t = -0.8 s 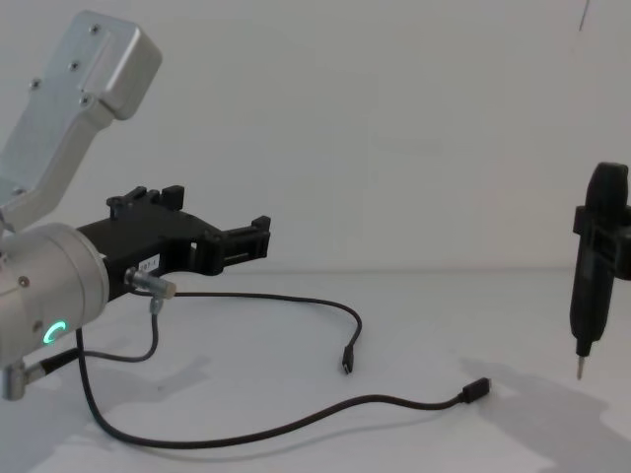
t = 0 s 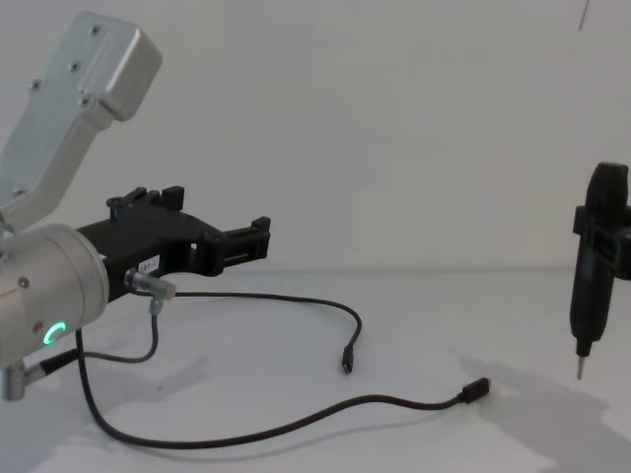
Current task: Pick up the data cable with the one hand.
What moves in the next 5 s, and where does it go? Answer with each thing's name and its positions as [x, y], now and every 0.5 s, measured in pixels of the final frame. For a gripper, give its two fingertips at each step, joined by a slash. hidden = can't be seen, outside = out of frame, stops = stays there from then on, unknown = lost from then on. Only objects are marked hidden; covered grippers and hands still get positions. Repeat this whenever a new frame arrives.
left gripper: [262, 233]/[175, 198] [264, 233]/[176, 199] [274, 236]/[188, 201] [299, 252]/[219, 213] [317, 300]/[244, 256] [338, 344]/[271, 295] [362, 371]/[298, 318] [383, 401]/[321, 344] [393, 412]/[342, 360] [381, 402]/[354, 374] [372, 394]/[363, 385]

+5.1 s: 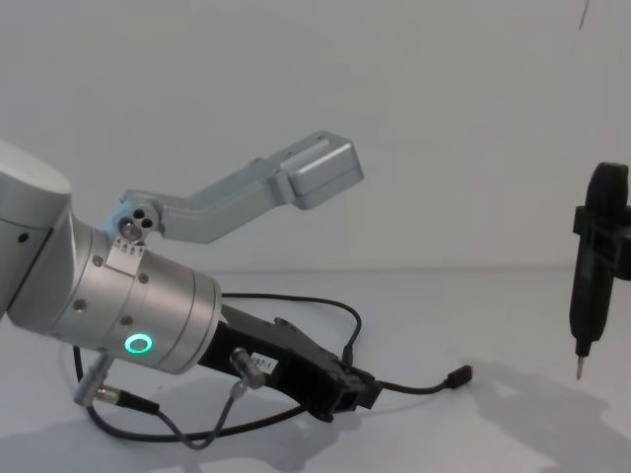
black data cable: [249, 370] [249, 364] [244, 354] [239, 348] stops
black test pen: [597, 260] [594, 233] [580, 182] [555, 165] [525, 178] [504, 193] [495, 203] [490, 208] [488, 206] [487, 204] [486, 200]
left gripper: [372, 394]/[363, 385] [370, 381]/[362, 372] [349, 352]/[340, 343] [336, 338]/[327, 328] [329, 335]/[321, 324] stops
right gripper: [581, 222]/[607, 218] [579, 194]/[605, 191] [569, 139]/[593, 140] [547, 120]/[570, 122] [517, 134]/[539, 136] [496, 150]/[518, 151] [486, 162]/[508, 162] [480, 168]/[503, 167] [479, 167]/[501, 166] [477, 166]/[500, 165] [475, 162]/[498, 161]

